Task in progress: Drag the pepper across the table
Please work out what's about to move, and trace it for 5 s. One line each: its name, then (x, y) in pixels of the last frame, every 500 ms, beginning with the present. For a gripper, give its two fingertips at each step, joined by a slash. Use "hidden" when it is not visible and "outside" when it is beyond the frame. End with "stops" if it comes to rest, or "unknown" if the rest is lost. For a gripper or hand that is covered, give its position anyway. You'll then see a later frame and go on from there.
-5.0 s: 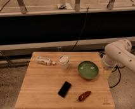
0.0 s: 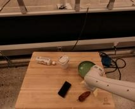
robot's right gripper: (94, 96)/(81, 85) (93, 96)/(81, 85) (93, 97)/(81, 86) (93, 97)/(81, 86) (93, 98)/(81, 86) (94, 98)/(82, 87) (94, 98)/(82, 87) stops

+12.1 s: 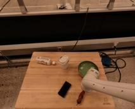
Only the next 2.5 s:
red chili pepper: (81, 97) (78, 94) (76, 93) (74, 90) (72, 87) (71, 84)
robot's right gripper: (84, 92)/(84, 91) (81, 88)/(80, 88) (78, 86)/(77, 86) (76, 84)/(75, 84) (73, 81)/(73, 80) (71, 78)/(70, 78)

